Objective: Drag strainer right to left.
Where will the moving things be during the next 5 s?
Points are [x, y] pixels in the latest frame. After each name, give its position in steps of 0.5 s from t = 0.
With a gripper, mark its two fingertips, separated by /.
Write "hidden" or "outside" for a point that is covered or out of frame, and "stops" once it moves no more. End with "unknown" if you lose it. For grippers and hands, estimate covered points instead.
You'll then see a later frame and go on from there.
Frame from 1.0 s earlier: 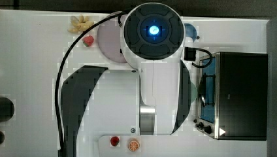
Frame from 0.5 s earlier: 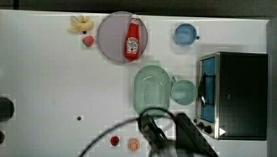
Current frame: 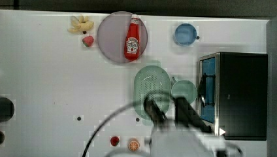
green oval strainer: [152, 92] [152, 92] [152, 92] [152, 92] [149, 91] [141, 91] [129, 91] [116, 93] [103, 95] [87, 92] [74, 92]
gripper: [172, 133]/[154, 107] [155, 118]/[147, 98] [152, 101]/[148, 82] [147, 102]/[145, 85] [137, 102]/[135, 85] [134, 102]/[132, 84] [116, 102]/[116, 84] [100, 110]/[98, 93] [91, 107]/[90, 90] [77, 103]/[77, 86] [62, 101]/[63, 84]

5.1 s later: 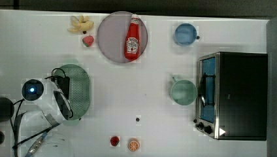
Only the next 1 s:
green oval strainer: [72, 92] [69, 93] [66, 94]
gripper: [60, 102]/[61, 85] [54, 104]/[55, 87] [56, 113]/[57, 94]

